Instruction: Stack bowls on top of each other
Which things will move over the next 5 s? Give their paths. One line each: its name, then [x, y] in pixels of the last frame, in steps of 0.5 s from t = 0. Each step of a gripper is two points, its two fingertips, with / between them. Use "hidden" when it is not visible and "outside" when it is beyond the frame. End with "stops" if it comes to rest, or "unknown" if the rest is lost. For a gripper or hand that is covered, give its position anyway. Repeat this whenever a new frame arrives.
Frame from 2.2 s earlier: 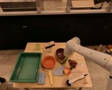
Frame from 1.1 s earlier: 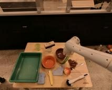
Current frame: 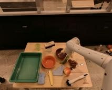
dark brown bowl: [61, 54] [61, 53] [61, 52] [60, 51] [60, 51] [59, 50] [58, 50] [57, 50] [56, 50] [55, 51] [54, 51]
robot's right gripper: [71, 58]/[61, 54] [68, 57]/[63, 55] [66, 56]/[65, 56] [66, 56]/[65, 55] [66, 55]/[65, 54] [65, 53]/[64, 53] [64, 52]/[63, 52] [63, 52]/[62, 52] [62, 52]/[61, 52] [61, 53]/[60, 52] [60, 53]/[59, 53]

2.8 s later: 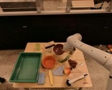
dark brown bowl: [59, 50] [58, 50] [57, 50] [56, 51] [55, 51] [54, 51] [53, 52] [52, 52] [51, 52] [50, 53] [48, 53]
robot's right gripper: [65, 52]/[64, 52] [64, 52]/[63, 51] [62, 52]/[61, 52] [61, 52]/[60, 52] [60, 53]/[60, 53] [60, 53]/[59, 53] [59, 53]/[58, 53] [58, 54]/[57, 54] [57, 54]/[56, 54] [56, 55]/[56, 54] [55, 55]/[55, 55]

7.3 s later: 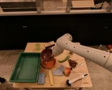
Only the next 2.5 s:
dark brown bowl: [47, 55] [49, 55] [49, 56] [49, 57] [49, 59] [49, 60]
robot's right gripper: [54, 57]/[53, 56] [56, 57]/[55, 57] [56, 58]/[55, 57] [56, 59]/[55, 59] [56, 60]/[55, 60] [57, 61]/[52, 60]

